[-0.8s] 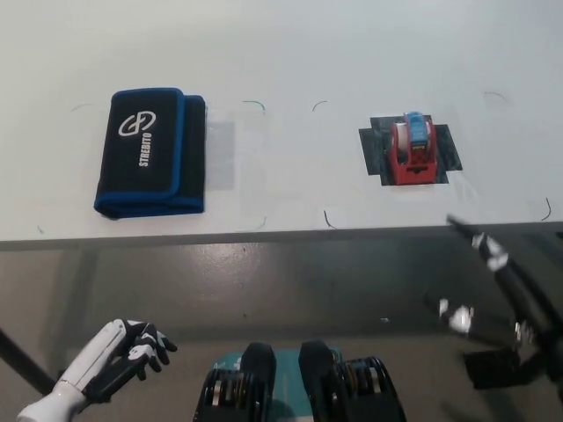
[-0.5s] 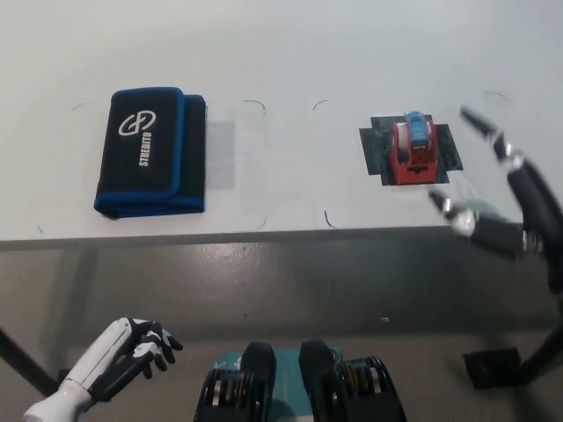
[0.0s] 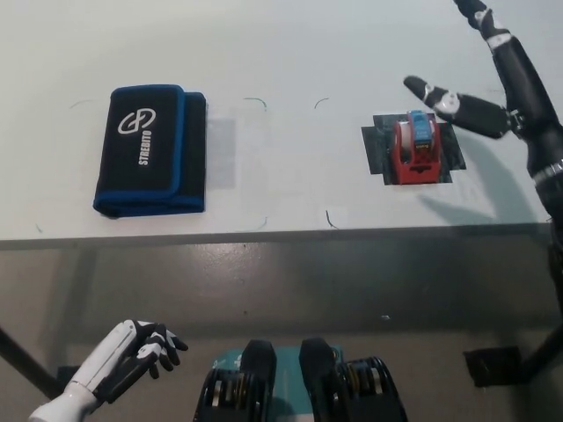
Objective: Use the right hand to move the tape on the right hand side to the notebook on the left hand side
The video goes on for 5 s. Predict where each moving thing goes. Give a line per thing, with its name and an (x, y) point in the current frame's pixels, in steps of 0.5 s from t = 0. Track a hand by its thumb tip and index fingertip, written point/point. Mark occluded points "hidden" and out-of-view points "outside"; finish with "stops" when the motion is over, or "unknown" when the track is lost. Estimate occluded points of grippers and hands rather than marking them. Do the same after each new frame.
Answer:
red tape dispenser: (413, 149) (413, 149) (413, 149) (413, 149) (413, 149) (409, 149) (351, 156) (315, 162) (283, 171) (260, 179) (261, 180)
right robot hand: (405, 80)/(449, 0) (384, 62)/(422, 0) (380, 67)/(418, 15) (399, 72)/(436, 24) (397, 122)/(431, 85) (389, 138)/(423, 106) (320, 142)/(352, 108) (279, 147)/(309, 113) (248, 160)/(277, 125) (224, 169)/(254, 132) (265, 142)/(294, 98)

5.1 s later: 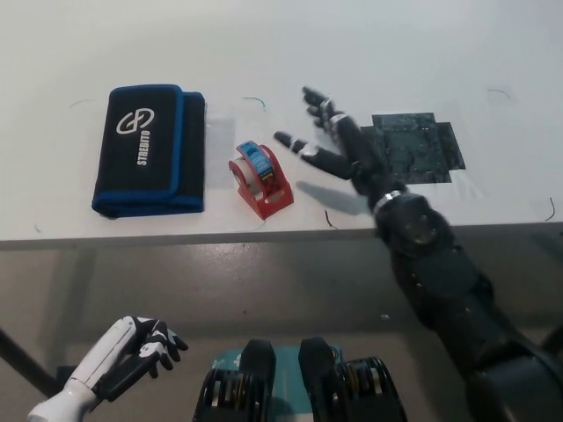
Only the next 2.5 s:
right robot hand: (275, 135)/(304, 89) (329, 169)/(359, 100) (402, 312)/(432, 218) (416, 362)/(446, 268) (406, 374)/(434, 279) (400, 381)/(424, 284)

